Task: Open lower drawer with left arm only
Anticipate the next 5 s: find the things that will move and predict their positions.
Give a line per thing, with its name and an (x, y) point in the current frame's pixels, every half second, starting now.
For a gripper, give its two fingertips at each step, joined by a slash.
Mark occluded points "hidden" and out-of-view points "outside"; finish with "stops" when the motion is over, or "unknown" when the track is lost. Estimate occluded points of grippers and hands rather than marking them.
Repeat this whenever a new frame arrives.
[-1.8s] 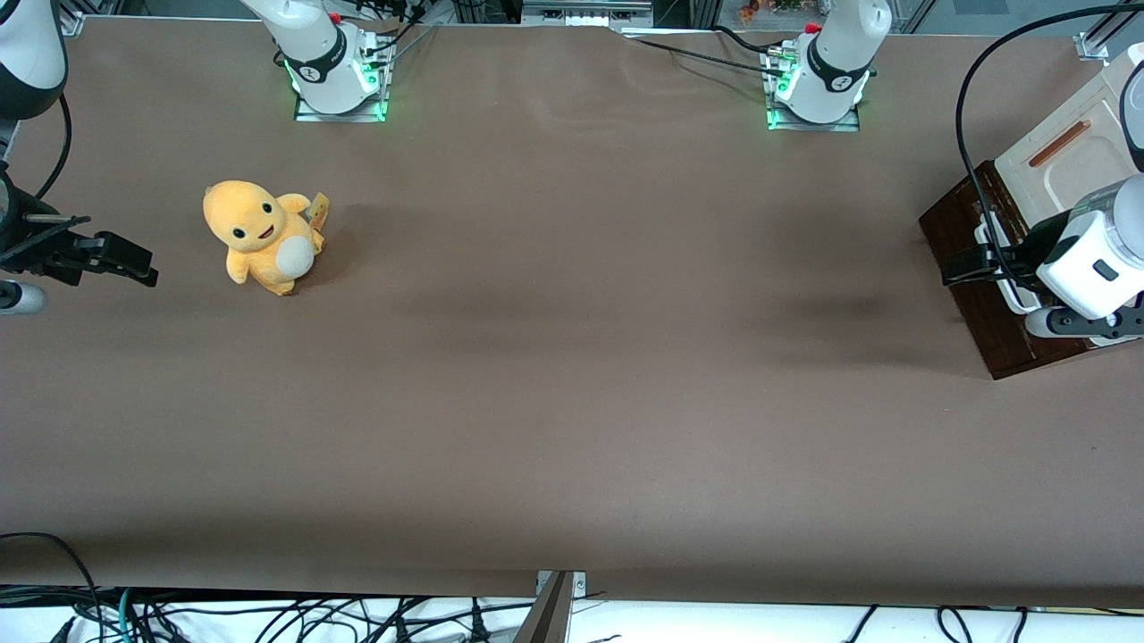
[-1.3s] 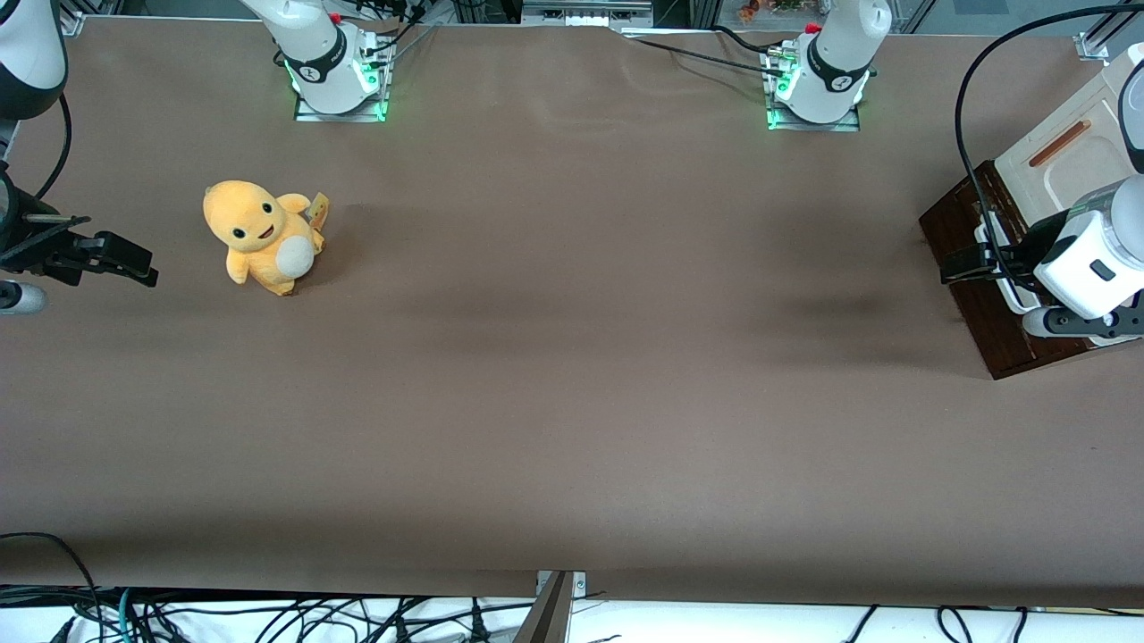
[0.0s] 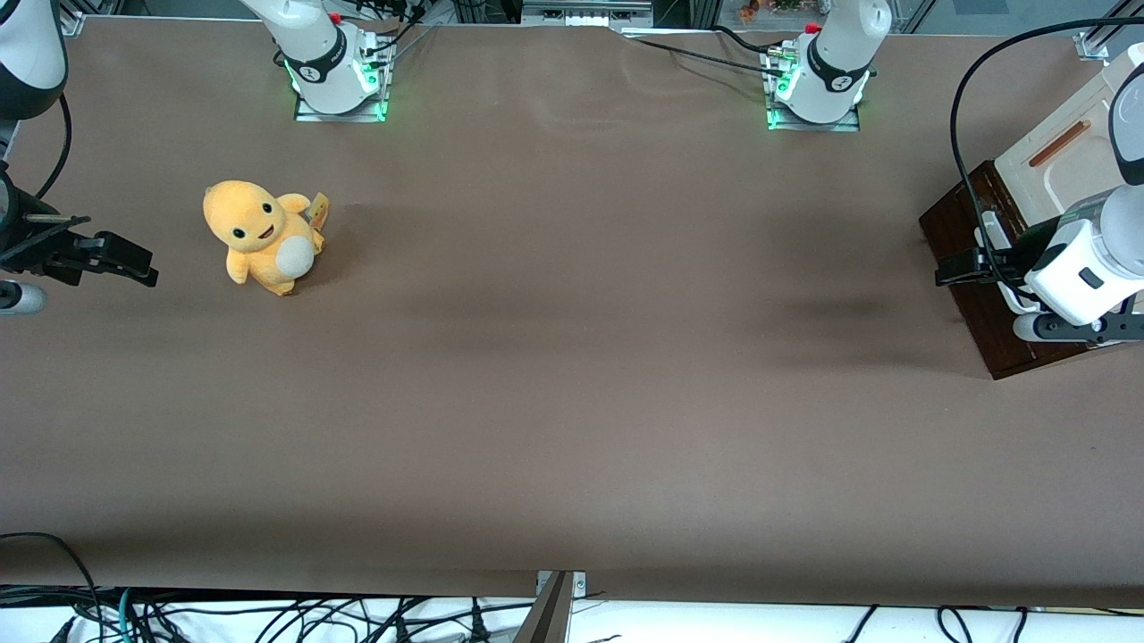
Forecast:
gripper: (939, 278)/(1006, 279) (937, 280)/(1003, 280) (935, 281)/(1001, 282) (936, 282)/(1002, 282) (936, 282)/(1002, 282) (936, 282)/(1002, 282) (936, 282)/(1002, 282) (920, 286)/(989, 278) (933, 296)/(1004, 283) (915, 310)/(985, 289) (913, 325)/(977, 299)

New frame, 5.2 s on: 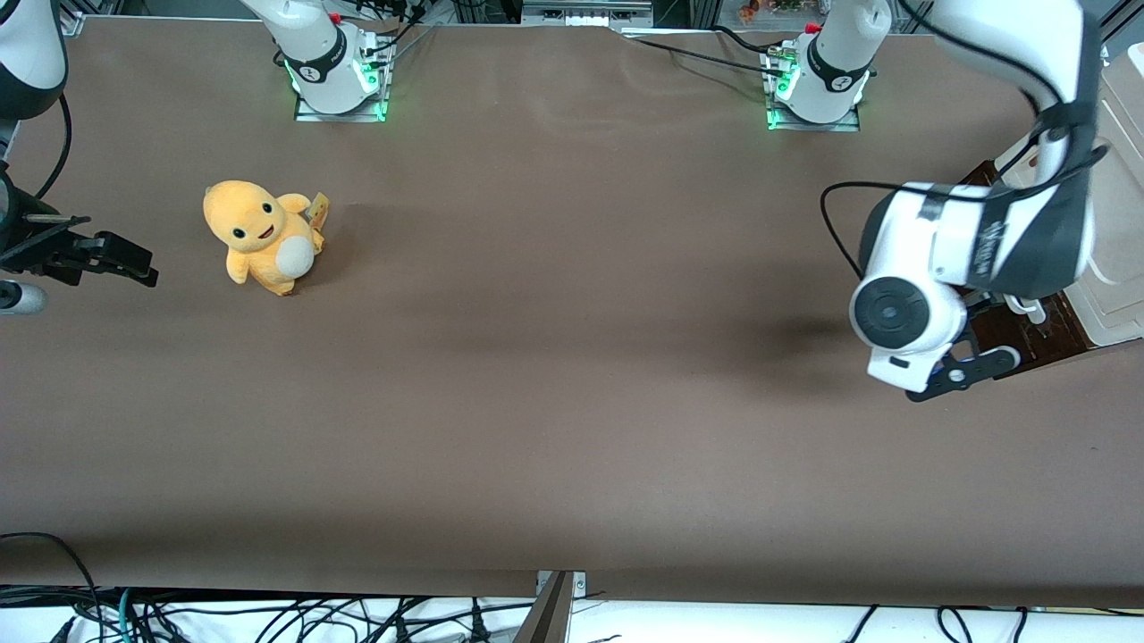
gripper: (912, 332)/(974, 306) (912, 329)/(967, 302) (907, 315)/(957, 289) (918, 302)/(963, 278) (929, 293)/(970, 270) (946, 288)/(984, 264) (966, 290)/(1003, 263) (971, 291)/(1006, 264) (981, 291)/(1016, 265) (984, 289)/(1016, 266) (991, 284)/(1016, 266)

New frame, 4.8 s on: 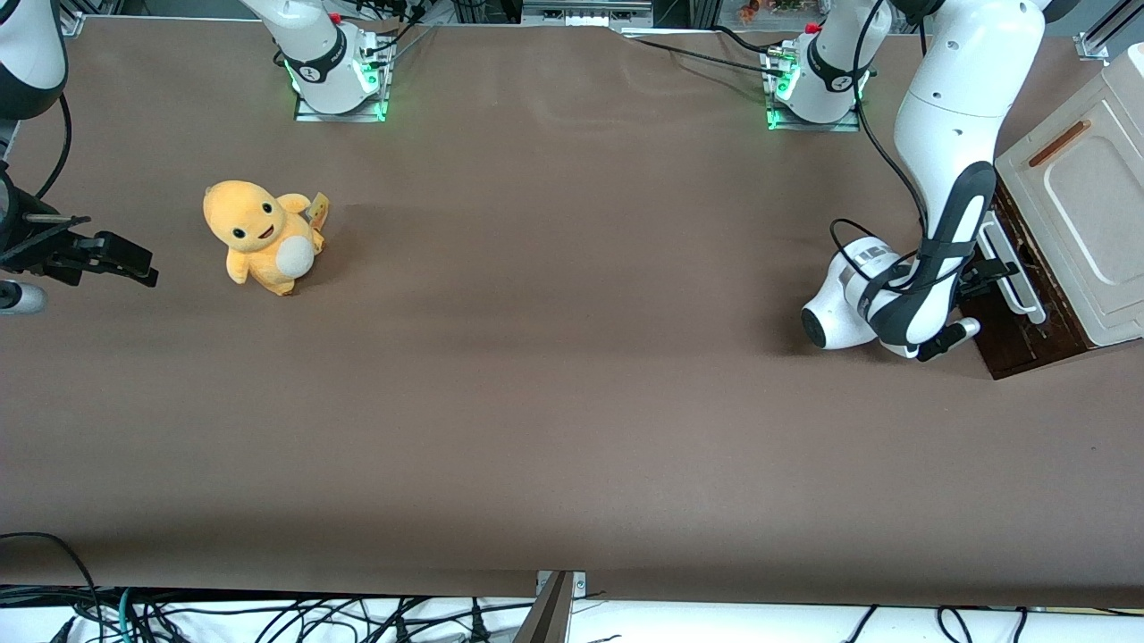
dark wooden drawer with white handle: (1069, 254) (1069, 254) (1069, 254) (1069, 254) (1067, 254) (1064, 254) (1062, 254) (1055, 255) (1047, 255) (1041, 257) (1036, 257)
gripper: (988, 285)/(1015, 266) (995, 281)/(1016, 266) (1000, 278)/(1013, 269) (1004, 276)/(1011, 271) (1004, 276)/(1011, 271) (1000, 277)/(1008, 272) (995, 278)/(1003, 273) (985, 278)/(993, 273) (981, 279)/(989, 274) (976, 280)/(984, 275) (972, 281)/(980, 275)

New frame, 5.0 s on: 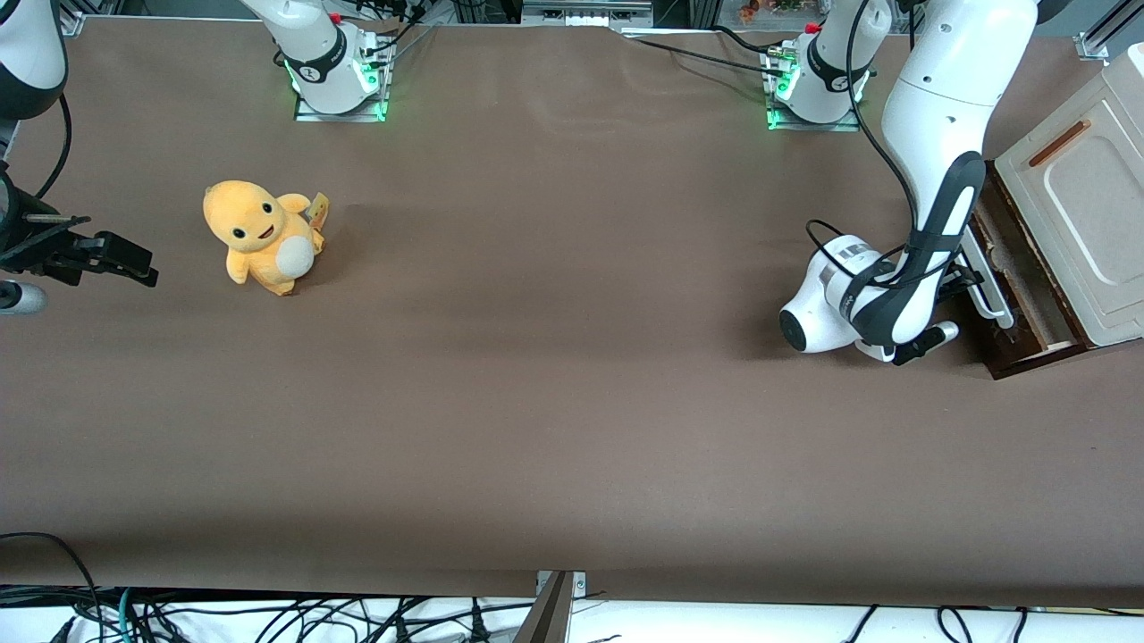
dark wooden drawer with white handle: (1037, 257) (1033, 258) (1029, 259) (1025, 259) (1022, 259) (1019, 261) stops
gripper: (972, 281)/(980, 275) (967, 281)/(975, 276) (963, 282)/(971, 276) (961, 282)/(969, 277) (958, 282)/(965, 277) (954, 283)/(962, 278) (942, 281)/(959, 270) (939, 281)/(957, 267) (928, 284)/(947, 270) (888, 294)/(923, 271) (874, 305)/(920, 273)

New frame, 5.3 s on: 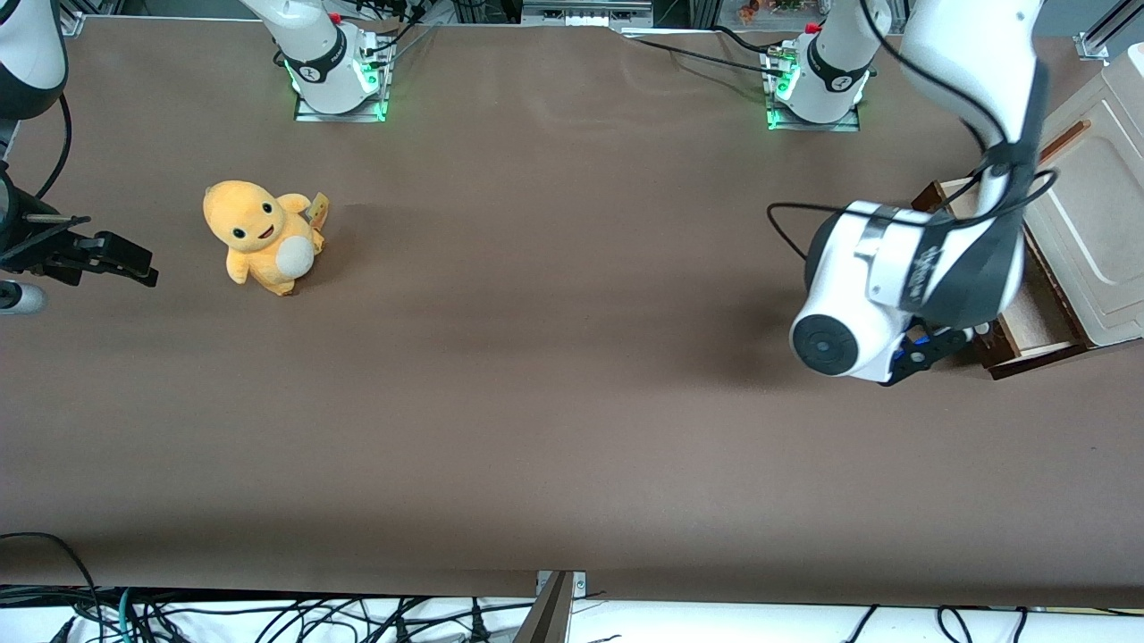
gripper: (884, 299)/(936, 265) (905, 290)/(975, 267) (930, 272)/(1005, 263) (946, 302)/(1016, 301) (941, 321)/(1009, 325) (936, 317)/(1001, 329) (943, 319)/(1008, 330) (984, 321)/(1056, 329) (1002, 321)/(1076, 328) (966, 319)/(1038, 331) (954, 318)/(1025, 331)

